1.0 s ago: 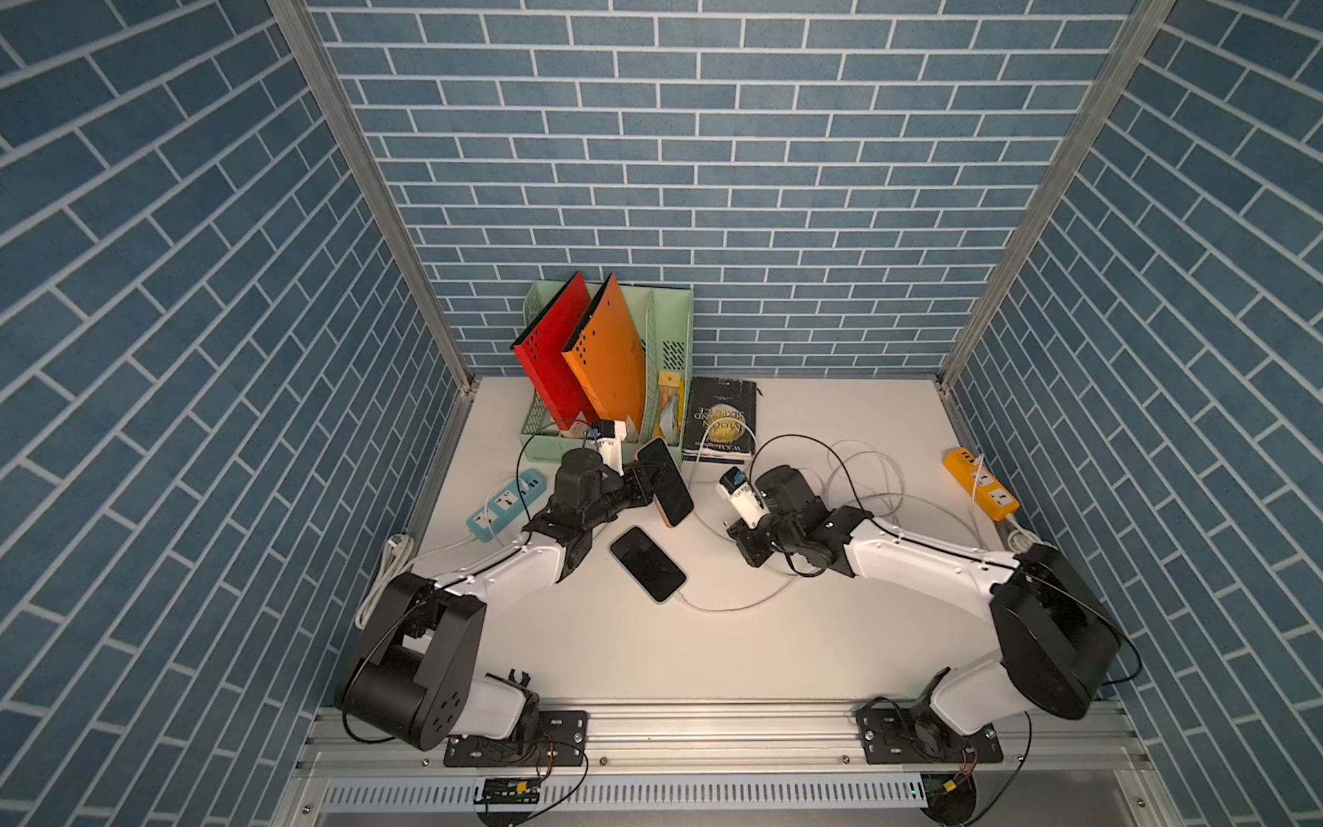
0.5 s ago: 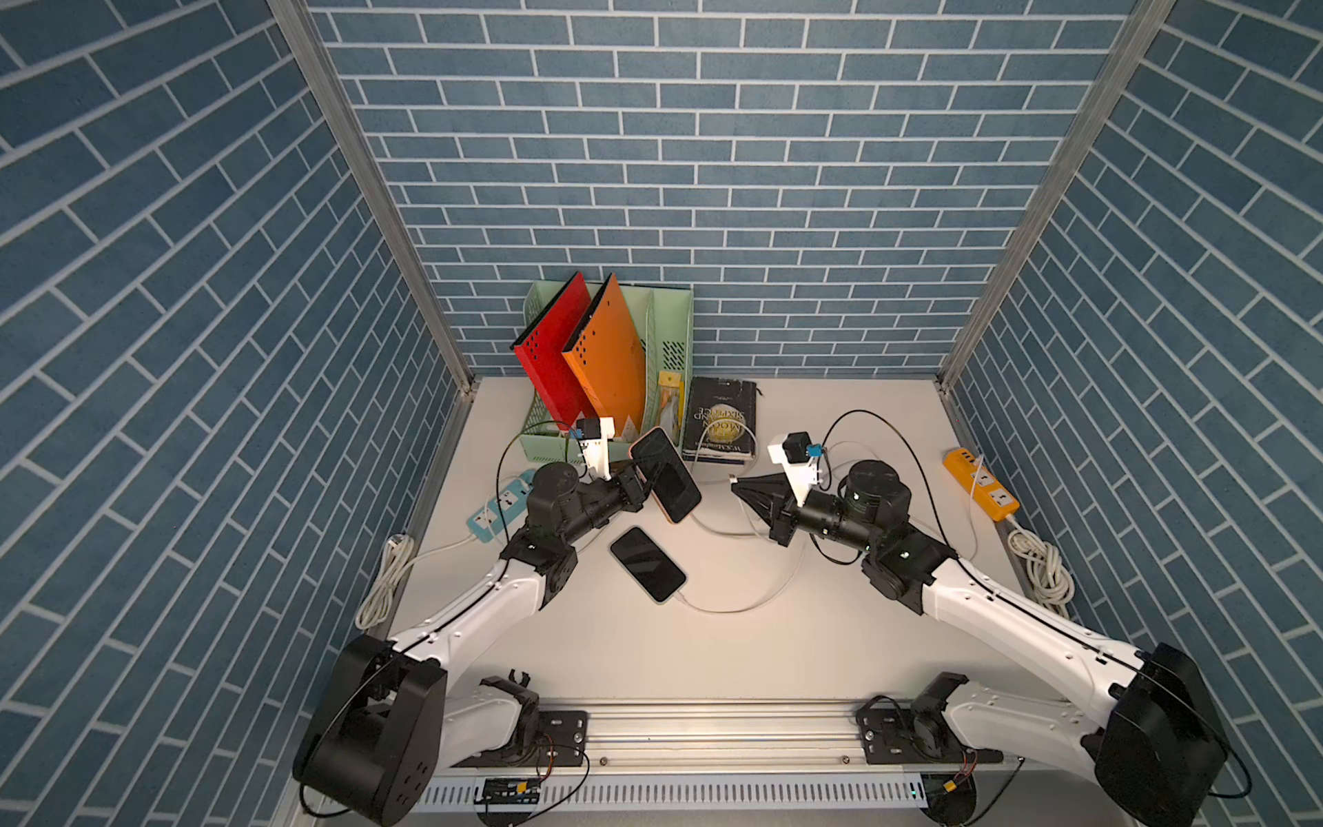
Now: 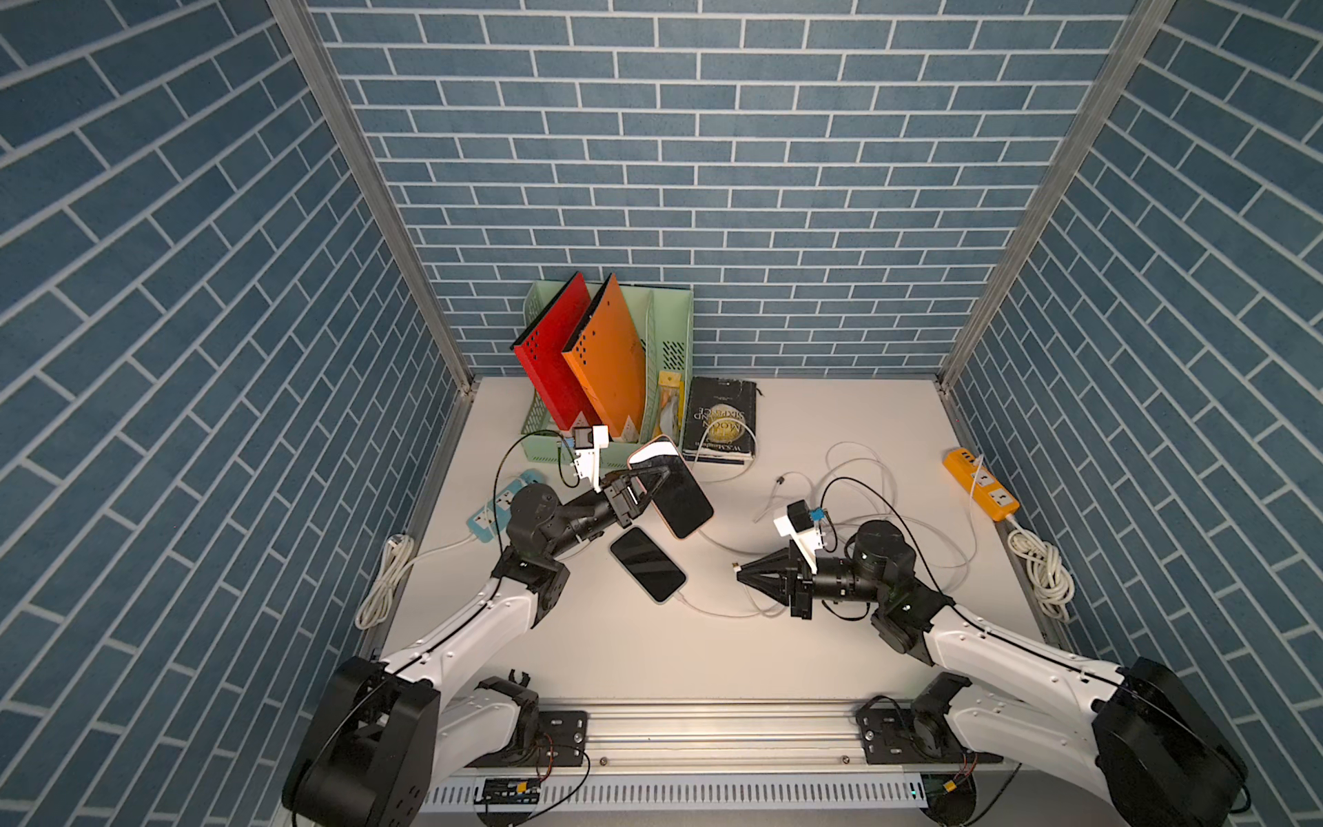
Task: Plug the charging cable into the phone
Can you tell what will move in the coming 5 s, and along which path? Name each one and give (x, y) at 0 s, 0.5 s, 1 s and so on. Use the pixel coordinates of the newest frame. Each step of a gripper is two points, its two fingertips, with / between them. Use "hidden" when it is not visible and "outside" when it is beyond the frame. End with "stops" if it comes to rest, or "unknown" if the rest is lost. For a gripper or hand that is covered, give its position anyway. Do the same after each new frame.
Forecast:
robot's left gripper: (666, 468)/(668, 469) (682, 476)/(683, 477) (688, 485)/(688, 485) (688, 488)/(688, 488) (688, 488)/(688, 488) (688, 488)/(687, 488) (687, 488)/(686, 488) (686, 491)/(686, 490) (684, 490)/(683, 489) stops
robot's right gripper: (738, 575)/(738, 573) (727, 580)/(726, 579) (720, 571)/(719, 569) (718, 570)/(718, 568) (715, 568)/(715, 567) (714, 569)/(714, 568) (713, 567)/(712, 565) (714, 566)/(713, 565) (712, 563)/(712, 562) (708, 560)/(708, 559) (704, 554)/(704, 553)

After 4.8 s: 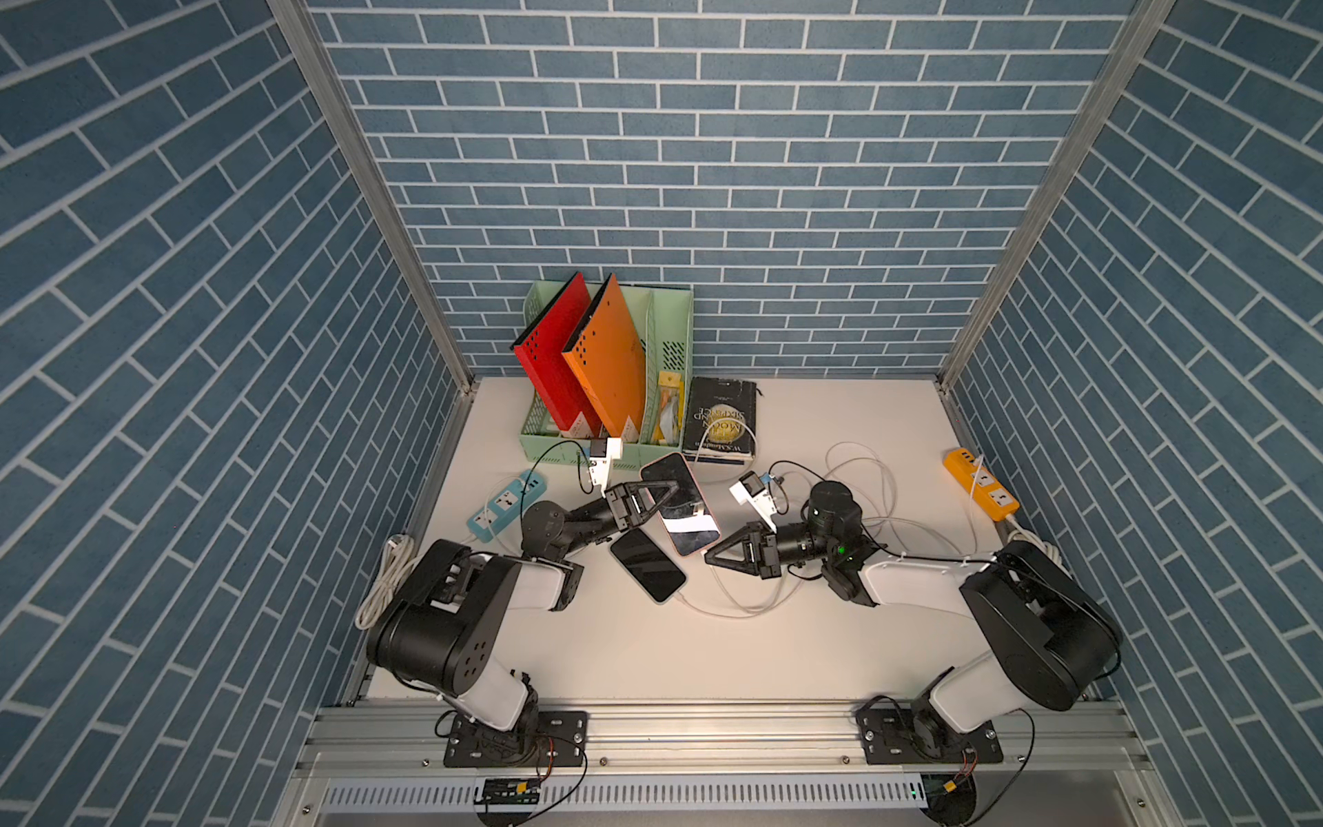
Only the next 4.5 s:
robot's left gripper: (679, 487)/(679, 487) (673, 481)/(673, 481) (686, 499)/(686, 498) (680, 490)/(682, 489) (680, 489)/(683, 487) (660, 497)/(690, 478) (548, 484)/(597, 465) (492, 524)/(549, 510) (493, 494)/(548, 484) (506, 484)/(559, 479)
robot's right gripper: (706, 556)/(706, 555) (700, 547)/(700, 546) (708, 516)/(707, 511) (748, 499)/(759, 496) (751, 510)/(765, 508) (753, 516)/(768, 515) (776, 497)/(800, 495) (859, 500)/(915, 507) (903, 497)/(959, 513) (880, 484)/(935, 491)

